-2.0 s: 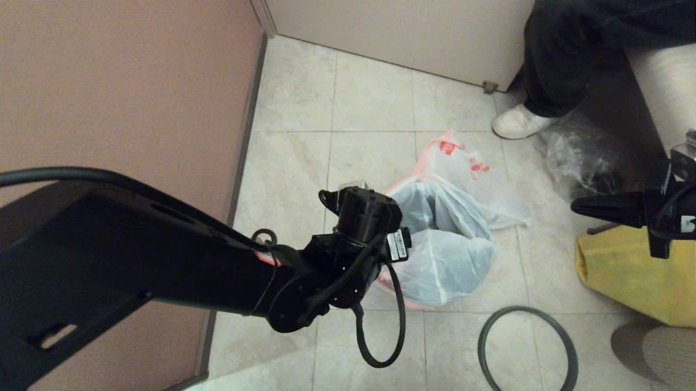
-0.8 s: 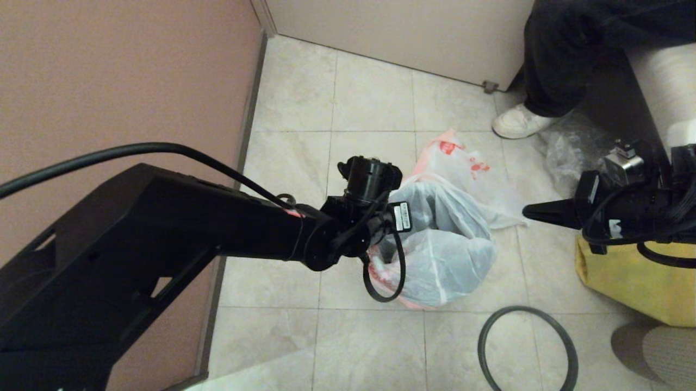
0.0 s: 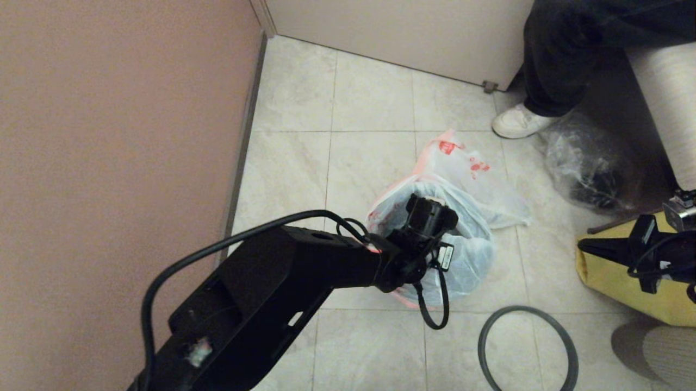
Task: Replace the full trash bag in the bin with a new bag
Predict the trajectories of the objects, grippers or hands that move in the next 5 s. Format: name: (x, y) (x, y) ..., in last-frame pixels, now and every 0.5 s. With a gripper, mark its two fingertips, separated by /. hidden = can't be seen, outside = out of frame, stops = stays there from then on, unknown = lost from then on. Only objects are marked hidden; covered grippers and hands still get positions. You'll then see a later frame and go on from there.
gray plastic ring: (527, 354) (527, 354) (527, 354) (527, 354) (527, 354) (527, 354) (527, 354) (527, 354) (527, 354) (522, 354) (521, 339)
robot's left gripper: (431, 243)/(431, 243) (411, 244)/(411, 244) (443, 219)/(444, 219) (415, 219)/(415, 219) (349, 153)/(350, 153) (341, 141)/(342, 141) (351, 155)/(352, 155) (355, 163)/(356, 163) (357, 166)/(358, 166) (354, 159)/(355, 159) (348, 151)/(349, 151)
robot's right gripper: (581, 243)/(581, 244) (587, 243)/(587, 244) (582, 246)/(583, 247) (597, 282)/(597, 283) (603, 347)/(604, 348) (574, 316)/(575, 316) (568, 321)/(570, 320) (558, 328)/(574, 315) (550, 335)/(572, 317) (552, 333)/(562, 325) (561, 336)/(562, 336)

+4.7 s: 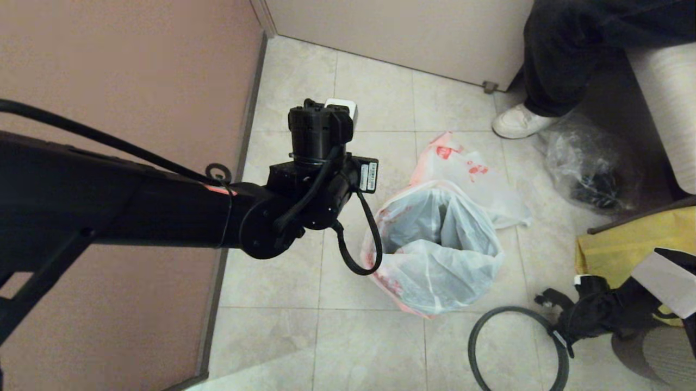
gray plastic ring: (518, 354) (524, 326) (535, 266) (512, 181) (488, 161) (469, 173) (448, 196) (428, 228) (423, 232) (425, 231) (430, 227)
white bag with red print: (434, 248) (434, 248) (434, 248) (414, 245) (409, 244) (416, 244) (421, 244) stops
round trash bin: (437, 249) (437, 249) (437, 249) (416, 246) (411, 244) (417, 244) (421, 243) stops
robot's left gripper: (354, 157)/(355, 158) (341, 146)/(342, 146) (326, 137)/(327, 137) (325, 134)/(326, 134) (325, 133)/(326, 133) (331, 137)/(332, 137) (336, 144)/(337, 144) (338, 147)/(339, 147) (340, 151)/(341, 151) stops
robot's right gripper: (558, 334)/(558, 333) (570, 329)/(571, 329) (597, 281)/(597, 281) (574, 193)/(575, 193) (549, 159)/(550, 159) (545, 171)/(546, 171) (511, 213)/(512, 214) (489, 243)/(490, 243) (480, 245)/(481, 245) (482, 246)/(483, 246) (488, 240)/(489, 240)

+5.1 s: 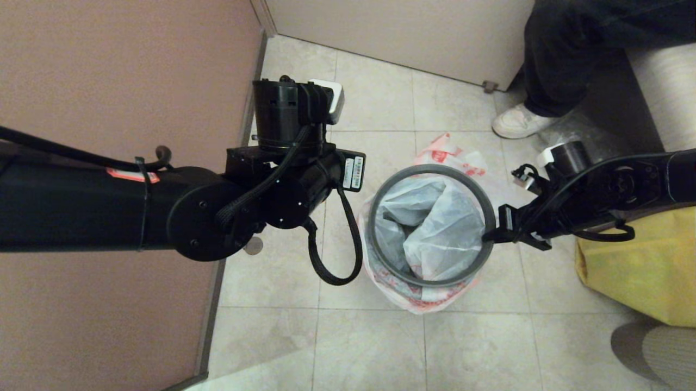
gray plastic ring: (432, 226) (427, 227) (424, 228) (425, 229) (423, 231) (421, 233) (424, 239) (426, 244) (426, 247) (423, 245) (420, 243)
robot's right gripper: (489, 238)/(490, 239) (483, 241)/(484, 241) (480, 243)/(481, 243) (488, 242)/(489, 242) (485, 244)/(485, 245) (480, 246)/(481, 246) (490, 246)/(491, 246) (491, 249)/(492, 249) (484, 248)/(485, 248) (479, 243)/(479, 243) (477, 244)/(477, 244)

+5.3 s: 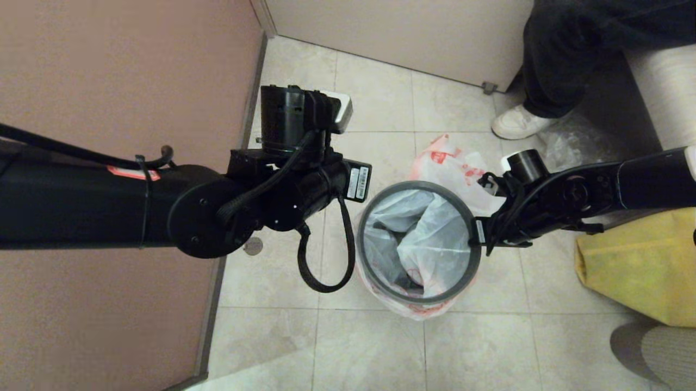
robot's left gripper: (351, 164)/(352, 164) (352, 170)/(353, 170) (363, 206)/(364, 207) (370, 228)/(371, 228) (372, 243)/(372, 243) (373, 250)/(373, 250) (389, 221)/(390, 221) (344, 249)/(345, 250) (116, 278)/(118, 278) outside outside
robot's right gripper: (476, 244)/(477, 244) (468, 240)/(493, 240) (485, 229)/(510, 236) (477, 231)/(478, 231) (464, 244)/(465, 244) (460, 247)/(461, 248) (479, 226)/(479, 226) (587, 249)/(588, 249) outside outside outside

